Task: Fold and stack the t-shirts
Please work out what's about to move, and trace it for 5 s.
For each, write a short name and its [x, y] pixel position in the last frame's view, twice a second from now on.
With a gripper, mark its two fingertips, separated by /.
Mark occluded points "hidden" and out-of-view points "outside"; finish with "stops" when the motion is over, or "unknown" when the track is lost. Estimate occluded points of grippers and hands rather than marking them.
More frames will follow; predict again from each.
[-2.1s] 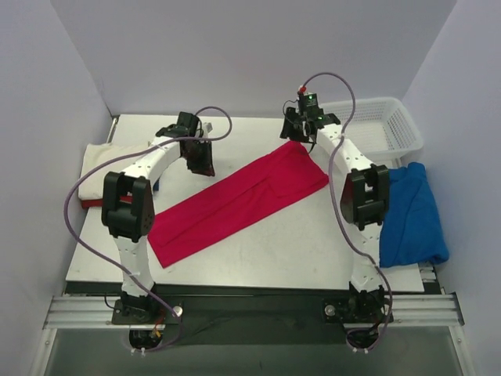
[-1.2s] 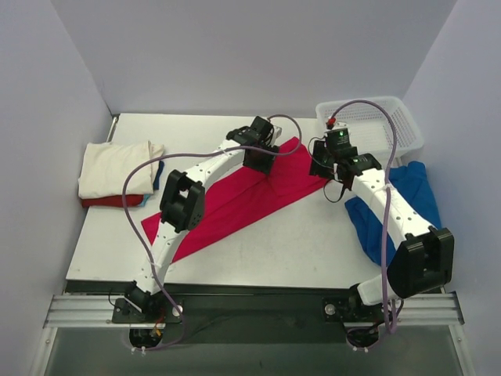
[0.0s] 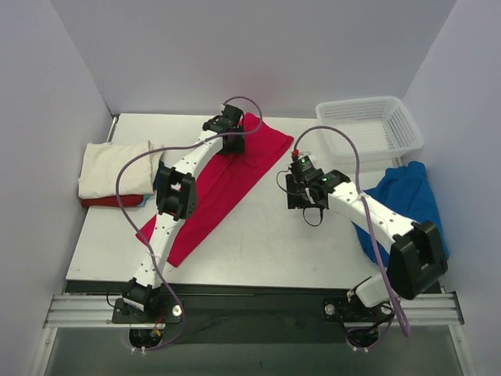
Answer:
red t-shirt: [218, 188] [218, 188] [218, 188] [222, 190] [239, 196] [258, 208] [263, 212] [263, 213] [263, 213] [260, 205] [255, 193]
left gripper: [233, 154]/[239, 154] [212, 128]/[230, 127] [171, 121]/[191, 117] [163, 128]/[183, 122] [165, 130]/[186, 125] [171, 139]/[191, 134] [200, 153]/[219, 151] [236, 169]/[255, 171] [251, 179]/[271, 180] [250, 172]/[268, 171] [243, 159]/[260, 157]
right gripper: [289, 208]/[301, 208] [223, 216]/[233, 211] [206, 232]/[215, 226] [211, 237]/[218, 232] [243, 240]/[249, 236] [273, 249]/[278, 247] [286, 238]/[294, 238] [295, 220]/[307, 221] [301, 212]/[315, 215] [302, 213]/[315, 215] [298, 214]/[312, 215]

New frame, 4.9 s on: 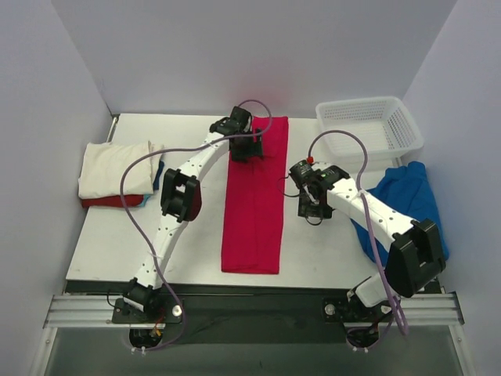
red t-shirt: [255, 195] [253, 186] [253, 186] [253, 186] [253, 186] [253, 186] [253, 186] [253, 186] [253, 186] [253, 184] [254, 176]
left gripper: [245, 161]/[262, 158] [236, 155]/[254, 154] [222, 182]/[240, 180] [212, 217]/[228, 214] [207, 247]/[222, 243] [209, 254]/[222, 249] [213, 252]/[223, 248] [216, 254]/[223, 252] [217, 256]/[222, 254] [218, 248]/[220, 246] [221, 226]/[224, 225]
right gripper: [299, 215]/[313, 217] [294, 209]/[308, 211] [285, 221]/[298, 222] [276, 236]/[288, 234] [270, 251]/[282, 249] [268, 255]/[281, 253] [268, 258]/[279, 256] [267, 260]/[277, 258] [269, 260]/[275, 259] [273, 254]/[276, 253] [276, 234]/[279, 233]

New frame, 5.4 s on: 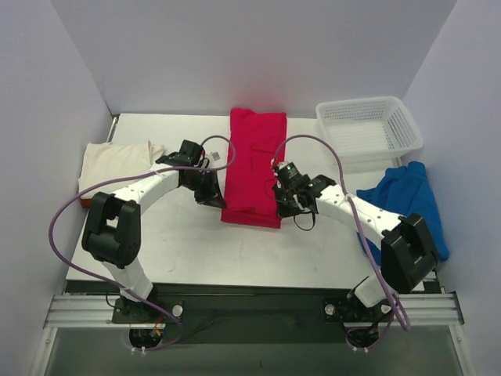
red t-shirt: [254, 168] [255, 161] [255, 156] stops
left gripper: [224, 208]/[226, 206] [230, 178]/[233, 177] [234, 159]/[237, 158] [225, 147]/[232, 146] [220, 140]/[232, 138] [235, 164]/[244, 164] [239, 168]/[247, 168] [235, 157]/[243, 157] [221, 160]/[229, 159] [219, 188]/[227, 185] [222, 191]/[229, 188]
right gripper: [279, 217]/[282, 216] [279, 186]/[282, 185] [280, 163]/[283, 163] [283, 152]/[290, 153] [282, 149]/[292, 152] [266, 172]/[275, 173] [266, 166]/[274, 166] [272, 154]/[281, 155] [284, 167]/[293, 169] [277, 193]/[287, 195] [272, 195]/[281, 198]

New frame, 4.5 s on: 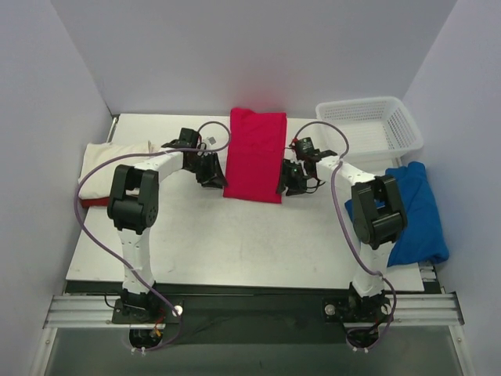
red t-shirt: [255, 156] [255, 156] [255, 157] [252, 172] [250, 188] [250, 199] [249, 201] [250, 199] [252, 193] [254, 186] [254, 186]
left gripper: [219, 188]/[227, 185] [222, 191]/[229, 187] [225, 197]/[228, 195] [220, 213]/[223, 211] [215, 225]/[218, 224] [210, 227]/[213, 226] [210, 212]/[213, 211] [215, 186]/[219, 185] [221, 167]/[225, 166] [219, 165]/[225, 164] [213, 146]/[222, 146]
right gripper: [277, 193]/[287, 195] [272, 195]/[282, 197] [272, 199]/[276, 200] [274, 217]/[278, 217] [275, 226]/[278, 227] [277, 230]/[280, 231] [276, 219]/[279, 220] [275, 198]/[278, 199] [276, 173]/[280, 174] [273, 155]/[280, 158] [281, 152]/[290, 155]

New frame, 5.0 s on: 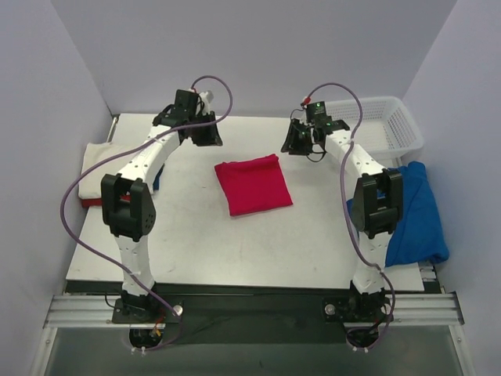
red t-shirt: [254, 186] [254, 186] [254, 185] [254, 183] [254, 183] [254, 182] [250, 181] [231, 181] [192, 175] [149, 162] [130, 160]
left gripper: [212, 145]/[222, 145] [224, 170]/[232, 169] [223, 179]/[230, 179] [211, 178]/[218, 178] [210, 179]/[221, 176] [222, 194]/[234, 188] [224, 188]/[231, 184] [211, 176]/[215, 173] [192, 158]/[195, 156] [144, 146]/[147, 144] [113, 147]/[117, 145]
right gripper: [282, 151]/[290, 154] [268, 160]/[277, 163] [266, 157]/[274, 159] [265, 147]/[274, 149] [282, 134]/[290, 137] [283, 143]/[291, 146] [285, 143]/[293, 146] [285, 144]/[293, 147] [284, 145]/[293, 148] [284, 147]/[292, 150] [283, 151]/[291, 154]

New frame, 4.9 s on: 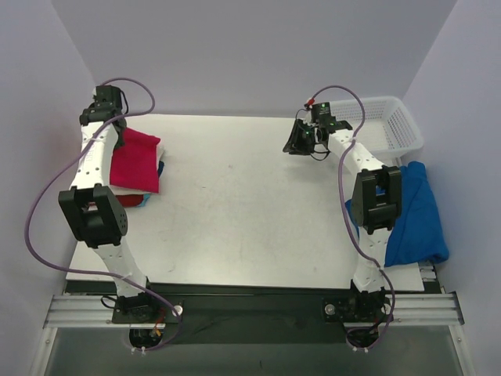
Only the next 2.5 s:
red t-shirt: [133, 159] [120, 162] [115, 163] stops
left gripper: [117, 146]/[120, 145] [104, 148]/[107, 147] [81, 157]/[110, 151] [131, 146]/[158, 141] [172, 157]/[191, 153] [181, 169]/[201, 167]
right gripper: [283, 150]/[291, 154] [283, 154]/[291, 157] [283, 157]/[291, 159] [289, 152]/[299, 155] [302, 161]/[313, 164] [306, 179]/[317, 181]

